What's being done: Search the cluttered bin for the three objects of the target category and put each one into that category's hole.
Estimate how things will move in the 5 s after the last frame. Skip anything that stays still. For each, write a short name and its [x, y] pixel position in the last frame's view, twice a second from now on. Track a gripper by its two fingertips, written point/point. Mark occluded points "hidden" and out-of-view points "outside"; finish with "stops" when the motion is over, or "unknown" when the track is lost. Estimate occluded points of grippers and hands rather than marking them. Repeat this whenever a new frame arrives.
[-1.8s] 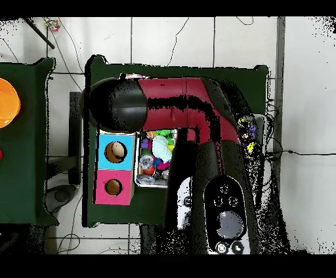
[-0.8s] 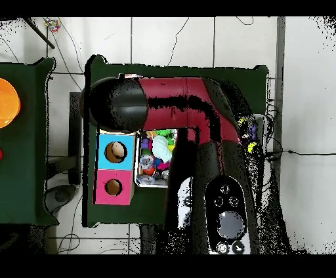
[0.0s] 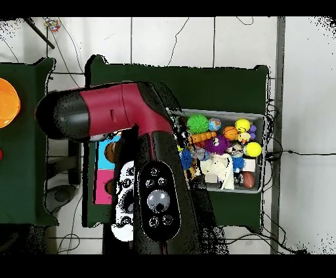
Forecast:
colorful polka-dot cloth: hidden hidden [121, 102] [138, 97] [139, 101] [130, 104] [121, 107] [115, 108] [113, 109] [103, 111] [96, 107]
gripper: [143, 99]/[143, 99] [117, 110]/[117, 110] [113, 114]/[113, 114] [131, 110]/[131, 110] [150, 113]/[150, 113] [146, 118]/[146, 118] [130, 125]/[130, 125] [119, 124]/[119, 124] [122, 127]/[122, 127] [127, 125]/[127, 125] [113, 129]/[113, 129]

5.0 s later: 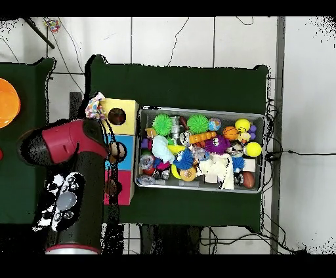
colorful polka-dot cloth: [96, 107] [101, 99] [106, 92] [106, 91] hidden hidden hidden hidden hidden hidden hidden
gripper: [95, 125]/[95, 125] [100, 113]/[100, 113] [101, 104]/[101, 104] [97, 102]/[97, 102] [87, 86]/[87, 86] [84, 74]/[84, 74] [106, 65]/[106, 65] [127, 61]/[127, 61] [130, 63]/[130, 63] [132, 67]/[132, 67] [148, 82]/[148, 82]

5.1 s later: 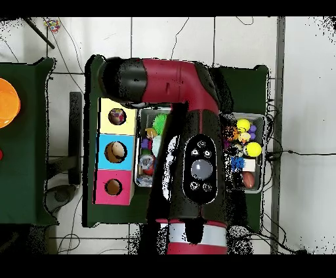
colorful polka-dot cloth: hidden [161, 86] [149, 98] [132, 103] [125, 106] [127, 106] [123, 108] [111, 110] [112, 109] stops
gripper: [151, 83]/[151, 83] [166, 100]/[166, 100] [150, 113]/[150, 113] [130, 118]/[130, 118] [132, 119]/[132, 119] [138, 118]/[138, 118] [132, 122]/[132, 122] [117, 128]/[117, 128] [123, 122]/[123, 122] [126, 116]/[126, 116] [127, 113]/[127, 113]

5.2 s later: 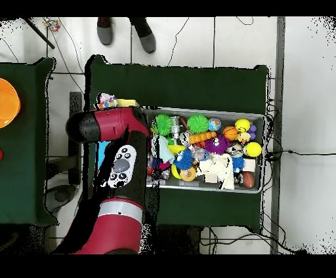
gripper: [127, 112]/[127, 112] [129, 114]/[129, 114] [128, 113]/[128, 113] [127, 113]/[129, 114] [126, 113]/[128, 113] [125, 115]/[127, 115] [120, 119]/[124, 119] [123, 112]/[134, 114] [128, 111]/[140, 112] [123, 119]/[136, 121] [123, 104]/[123, 104]

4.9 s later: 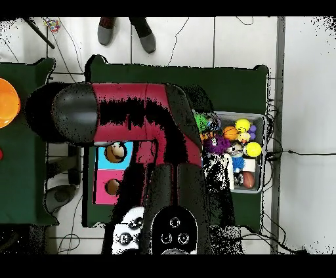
gripper: [122, 107]/[126, 108] [126, 91]/[126, 91] [132, 92]/[132, 92] [133, 88]/[133, 88] [134, 89]/[134, 89] [138, 93]/[138, 93] [135, 82]/[135, 82] [114, 74]/[114, 74] [110, 69]/[110, 69] [115, 72]/[115, 72] [119, 81]/[119, 81]

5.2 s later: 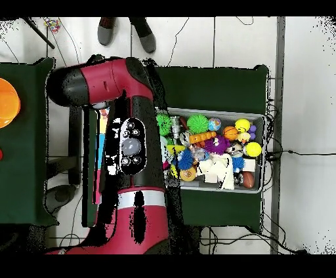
gripper: [120, 84]/[120, 84] [123, 91]/[123, 91] [129, 89]/[129, 89] [129, 88]/[129, 88] [122, 89]/[130, 88] [119, 87]/[131, 86] [121, 91]/[133, 90] [115, 98]/[126, 97] [95, 101]/[107, 100] [91, 95]/[94, 95] [96, 94]/[101, 94]

